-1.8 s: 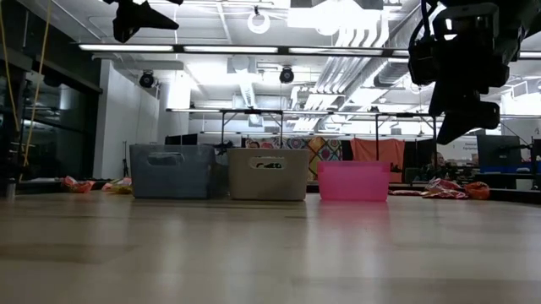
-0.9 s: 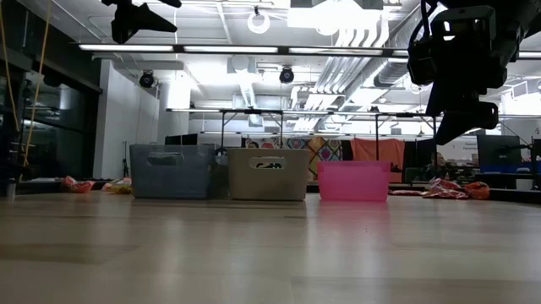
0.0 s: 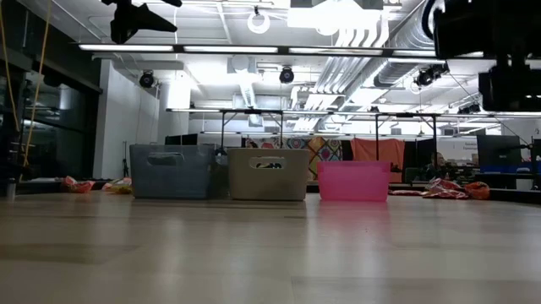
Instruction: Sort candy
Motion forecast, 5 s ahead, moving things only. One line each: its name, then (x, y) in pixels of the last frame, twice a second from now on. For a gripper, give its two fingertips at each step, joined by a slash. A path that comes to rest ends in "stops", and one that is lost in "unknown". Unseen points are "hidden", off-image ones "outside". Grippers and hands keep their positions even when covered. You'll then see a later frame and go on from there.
red candy packet: hidden hidden hidden hidden hidden hidden (285, 95) (270, 170) stops
red candy packet: (444, 193) (444, 193) (444, 193) (444, 193) (444, 193) (444, 193) (444, 193) (444, 193) (444, 193) (444, 193) (414, 157)
robot's left gripper: (176, 30)/(180, 8) (176, 30)/(181, 8) (176, 31)/(180, 9) (175, 26)/(177, 4) (175, 31)/(178, 10) (185, 21)/outside (190, 11)/outside (190, 12)/outside (195, 16)/outside (197, 28)/(205, 9) (197, 33)/(205, 16)
robot's right gripper: (496, 50)/(495, 104) (535, 36)/(521, 97) outside outside outside (459, 85)/(459, 86) (284, 87)/(288, 90) (273, 106)/(287, 110) (369, 137)/(389, 137) (427, 182)/(447, 180) (439, 202)/(455, 199)

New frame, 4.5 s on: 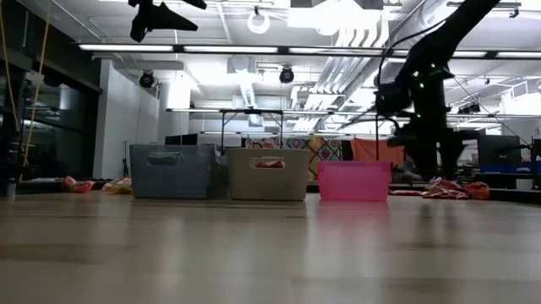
red candy packet: (444, 193) (414, 157) (384, 121) (346, 88) (280, 79) (259, 124) (259, 166) stops
robot's left gripper: (197, 28)/(205, 9) (197, 33)/(205, 16) (188, 22)/(192, 1) (200, 15)/outside (224, 6)/outside (227, 3)/outside (214, 12)/outside outside outside outside outside
robot's right gripper: (427, 182)/(447, 180) (439, 202)/(455, 199) (421, 144)/(422, 144) (348, 84)/(348, 84) (279, 76)/(279, 76) (261, 105)/(266, 110) (270, 84)/(284, 101) (316, 49)/(330, 64) (323, 57)/(337, 70) (324, 58)/(338, 71) (330, 56)/(344, 70)

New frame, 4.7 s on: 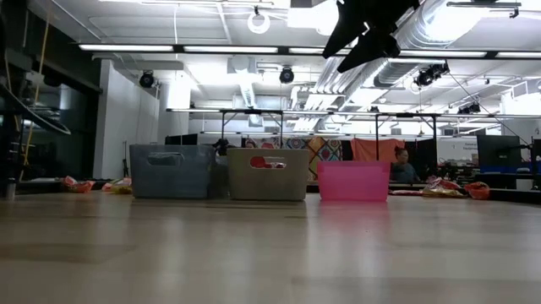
robot's left gripper: outside outside (237, 25)/(237, 25) (254, 106)/(255, 105) (263, 82)/(272, 59) outside outside (150, 27)/outside (157, 34)/outside (159, 41)/outside (155, 48)/(155, 7)
robot's right gripper: (324, 58)/(338, 71) (337, 40)/(350, 56) outside/(370, 18) outside/(376, 14) outside/(375, 14) outside/(374, 14) outside/(368, 20) outside/(387, 16) outside/(507, 2) outside outside

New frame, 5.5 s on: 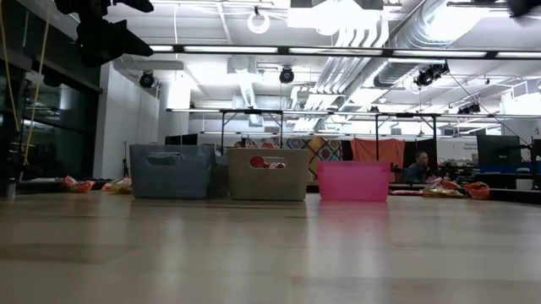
red candy packet: hidden (317, 61) (280, 103) hidden hidden hidden hidden hidden hidden hidden hidden
red candy packet: (407, 193) (407, 193) (407, 193) (407, 193) (407, 193) (407, 193) (407, 193) (407, 193) (407, 191) (358, 107) (320, 99)
robot's left gripper: (151, 54)/(151, 14) (169, 33)/outside (185, 27)/outside (180, 12)/outside (182, 18)/outside (194, 43)/(199, 17) (195, 63)/(204, 41) (195, 64)/(204, 42) (195, 42)/(199, 15) (182, 12)/outside (180, 22)/outside
robot's right gripper: outside (293, 50)/(293, 50) (269, 96)/(269, 96) (269, 122)/(281, 129) (263, 90)/(280, 101) (351, 141)/(369, 140) (392, 176)/(413, 176) (390, 191)/(409, 191) (402, 188)/(403, 188) (355, 106)/(355, 106) (273, 88)/(273, 88)

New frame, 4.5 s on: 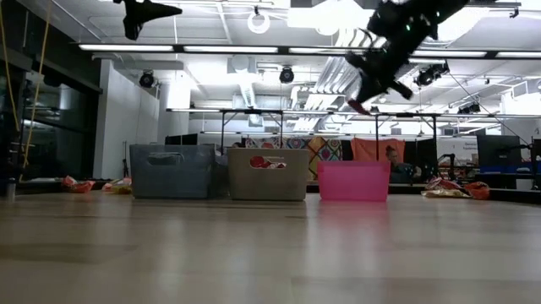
red candy packet: (358, 107) (320, 99) (282, 91) (261, 101) (266, 137) (269, 161) stops
robot's left gripper: (182, 12)/outside (180, 22)/outside (180, 23)/outside (179, 25)/outside (179, 27)/(183, 0) (181, 29)/(185, 2) (189, 31)/(193, 4) outside outside outside outside
robot's right gripper: (355, 106)/(355, 106) (273, 88)/(273, 88) (258, 86)/(259, 87) (254, 80)/(259, 87) (261, 62)/(273, 83) (312, 7)/(321, 30) outside/(335, 21) (329, 3)/(337, 25) (330, 6)/(339, 27) (334, 13)/(343, 34) (336, 15)/(344, 36)

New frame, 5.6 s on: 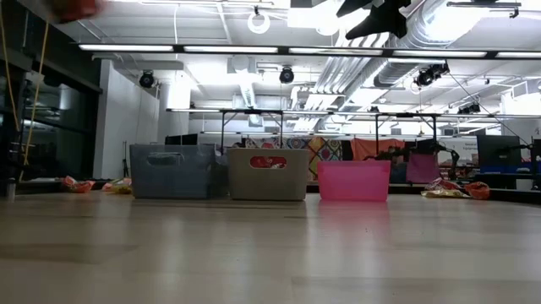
red-orange candy packet: (77, 7) (189, 78) hidden hidden hidden hidden hidden hidden hidden hidden hidden
orange candy packet: (477, 191) (477, 191) (477, 191) (477, 191) (477, 191) (477, 191) (477, 191) (477, 191) (430, 152) (335, 105) (259, 87)
robot's left gripper: (90, 12)/(87, 6) (191, 97)/(192, 97) (182, 112)/(188, 109) (145, 94)/(160, 88) (158, 95)/(172, 85) (202, 43)/(208, 21) (187, 30)/(190, 5) (183, 27)/(187, 0) (187, 22)/outside (195, 12)/outside (197, 9)/outside
robot's right gripper: (337, 18)/(346, 38) (335, 17)/(346, 37) (334, 16)/(345, 36) (334, 16)/(345, 36) (338, 22)/(350, 41) (388, 115)/(411, 118) (455, 175)/(479, 165) (467, 200)/(491, 191) (457, 167)/(459, 167) (329, 92)/(331, 94) (225, 92)/(227, 95)

